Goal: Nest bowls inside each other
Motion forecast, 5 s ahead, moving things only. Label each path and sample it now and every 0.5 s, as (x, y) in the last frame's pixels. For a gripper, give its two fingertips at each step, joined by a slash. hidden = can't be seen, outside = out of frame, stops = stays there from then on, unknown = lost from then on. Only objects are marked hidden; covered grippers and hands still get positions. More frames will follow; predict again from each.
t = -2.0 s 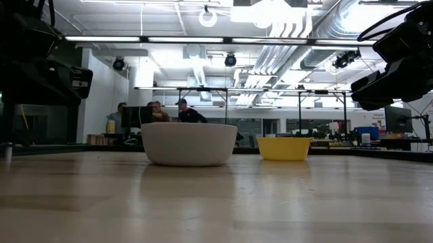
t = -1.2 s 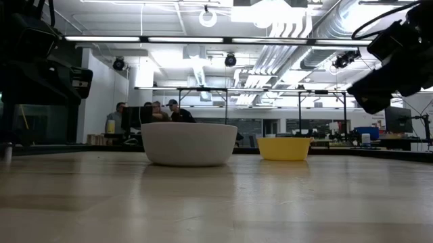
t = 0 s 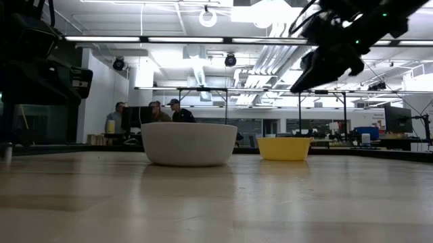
yellow bowl: (283, 148) (283, 148) (283, 148) (283, 148) (283, 148) (279, 148) (274, 148) (271, 148) (271, 148) (271, 148) (269, 144)
robot's right gripper: (291, 93)/(290, 93) (292, 103)/(290, 103) (289, 121)/(286, 121) (297, 128)/(295, 127) (297, 134)/(294, 133) (295, 141)/(293, 140) (282, 138)/(280, 137) (279, 134)/(278, 133) (280, 135)/(279, 134) (276, 143)/(275, 142) (277, 144)/(277, 143)

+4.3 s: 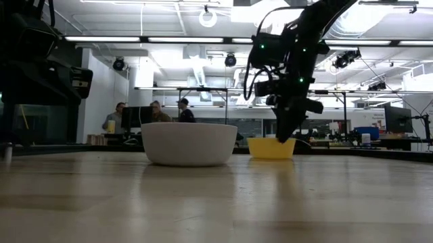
yellow bowl: (271, 148) (271, 148) (266, 139) (260, 131) (250, 113) (233, 92) (216, 91) (200, 99) (191, 105) (187, 113) (185, 118)
robot's right gripper: (280, 143)/(278, 142) (276, 144)/(275, 143) (277, 143)/(277, 143) (274, 140)/(274, 140) (257, 105)/(257, 105) (247, 78)/(247, 78) (220, 82)/(220, 82) (213, 84)/(213, 84) (203, 89)/(203, 89) (201, 99)/(201, 99) (200, 104)/(199, 104)

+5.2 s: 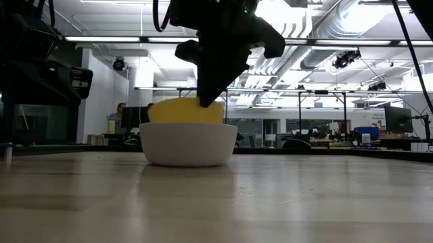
yellow bowl: (185, 119) (184, 133) stops
robot's right gripper: (201, 104)/(199, 104) (197, 107)/(194, 107) (202, 99)/(200, 98) (263, 84)/(263, 85) (316, 70)/(317, 71) (397, 56)/(400, 57) outside outside outside outside outside

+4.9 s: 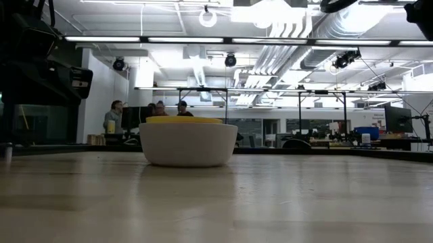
yellow bowl: (184, 136) (184, 136) (184, 136) (184, 136) (184, 136) (184, 136) (184, 136) (184, 136) (185, 135) (191, 135) (194, 135)
translucent pink bowl: hidden hidden hidden (404, 123) (332, 108) (260, 92) (220, 86) (204, 84) (200, 93) (203, 101) (200, 100)
robot's right gripper: outside outside outside (393, 108)/(393, 108) (265, 80)/(265, 80) (254, 76)/(254, 76) (233, 73)/(233, 73) (223, 69)/(223, 69) (221, 81)/(221, 81) (227, 92)/(227, 92) (221, 91)/(221, 91)

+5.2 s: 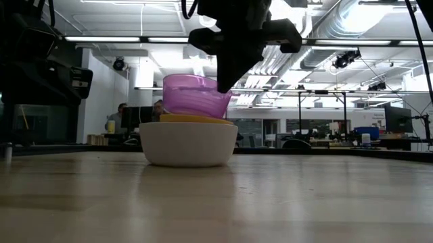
translucent pink bowl: (197, 99) (187, 82) (187, 84) (198, 91) (194, 104) (195, 110) (195, 115) (192, 123) (191, 130) stops
robot's right gripper: (220, 90)/(220, 90) (210, 75)/(210, 75) (210, 77)/(210, 77) (221, 82)/(221, 82) (215, 99)/(215, 99) (217, 100)/(217, 100) (217, 109)/(216, 109) (213, 111)/(210, 111) (211, 110)/(206, 110) (212, 102)/(205, 101) (226, 63)/(221, 64)

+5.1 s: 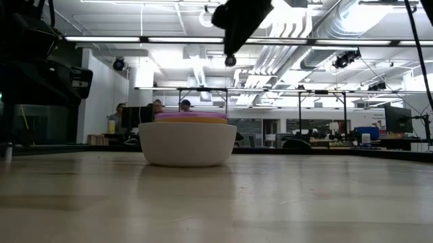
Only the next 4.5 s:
robot's right gripper: (231, 52)/(227, 55) (268, 46)/(265, 51) (300, 57)/(296, 62) (312, 63)/(308, 67) (321, 70)/(316, 75) (332, 74)/(327, 79) (338, 64)/(332, 69) (343, 54)/(337, 59) (349, 61)/(342, 66) (354, 72)/(346, 77)

